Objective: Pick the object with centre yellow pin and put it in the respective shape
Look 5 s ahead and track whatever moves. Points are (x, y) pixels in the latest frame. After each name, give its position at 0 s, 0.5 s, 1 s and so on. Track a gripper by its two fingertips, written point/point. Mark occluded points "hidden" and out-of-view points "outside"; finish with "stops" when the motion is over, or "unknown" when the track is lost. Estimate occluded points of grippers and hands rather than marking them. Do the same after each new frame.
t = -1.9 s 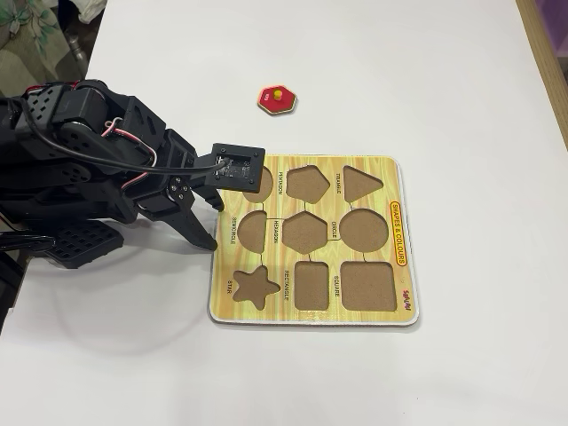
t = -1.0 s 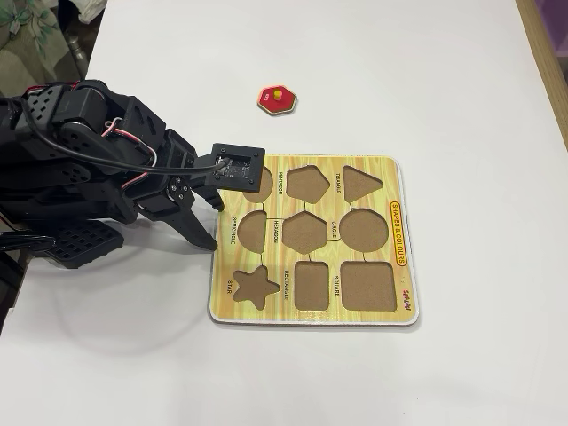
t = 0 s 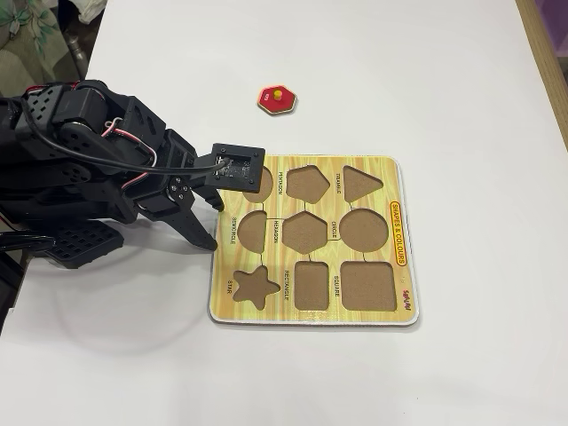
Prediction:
gripper: (223, 215)/(215, 249) (223, 215)/(215, 249) (221, 210)/(214, 245) (241, 174)/(234, 211) (251, 104)/(262, 135) (276, 73)/(293, 99) (275, 58)/(296, 79) (275, 74)/(296, 93) (268, 87)/(288, 105) (278, 86)/(298, 104) (272, 93)/(292, 111)

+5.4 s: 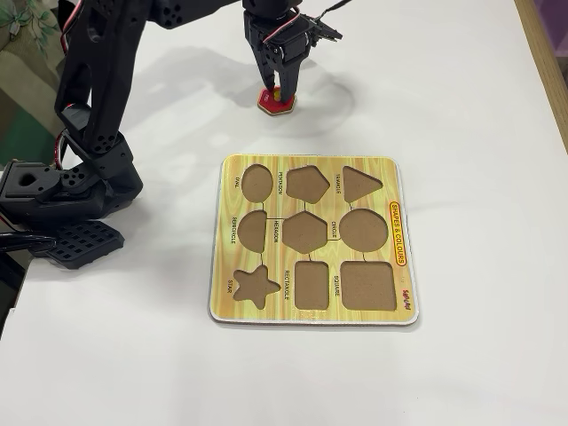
red hexagon piece with yellow pin: (277, 99) (275, 100) (275, 100) (273, 99) (280, 92) (284, 133) (284, 177) (278, 227) (305, 237) (308, 214) (309, 214)
gripper: (271, 95)/(282, 105) (273, 97)/(277, 102) (272, 98)/(275, 100) (273, 94)/(276, 97) (282, 90)/(284, 93) (292, 120)/(295, 124) (275, 176)/(280, 179) (277, 220)/(282, 222) (304, 228)/(309, 231) (306, 205)/(311, 207) (309, 204)/(314, 207)

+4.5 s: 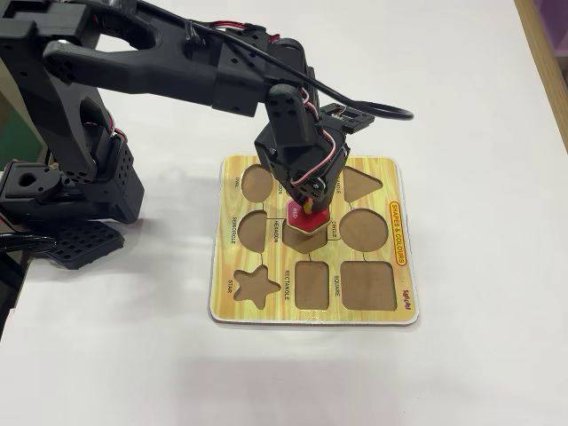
red hexagon piece with yellow pin: (308, 214) (309, 214) (311, 220) (310, 222) (311, 225) (311, 230) (311, 230) (310, 229) (305, 230) stops
gripper: (306, 205)/(311, 207) (309, 204)/(314, 207) (312, 211)/(316, 214) (308, 212)/(313, 215) (310, 215)/(315, 218) (310, 221)/(314, 224) (310, 221)/(314, 224) (309, 220)/(313, 223) (301, 222)/(305, 225) (300, 227)/(305, 230) (301, 227)/(305, 230)

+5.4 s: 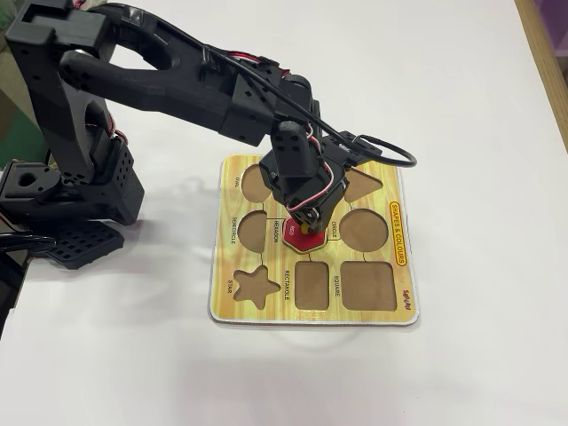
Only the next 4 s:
gripper: (300, 232)/(305, 235) (300, 231)/(305, 235) (307, 223)/(335, 243) (291, 202)/(308, 230) (280, 181)/(282, 214) (264, 171)/(259, 206) (252, 207)/(245, 240) (224, 217)/(215, 249) (224, 217)/(214, 249)

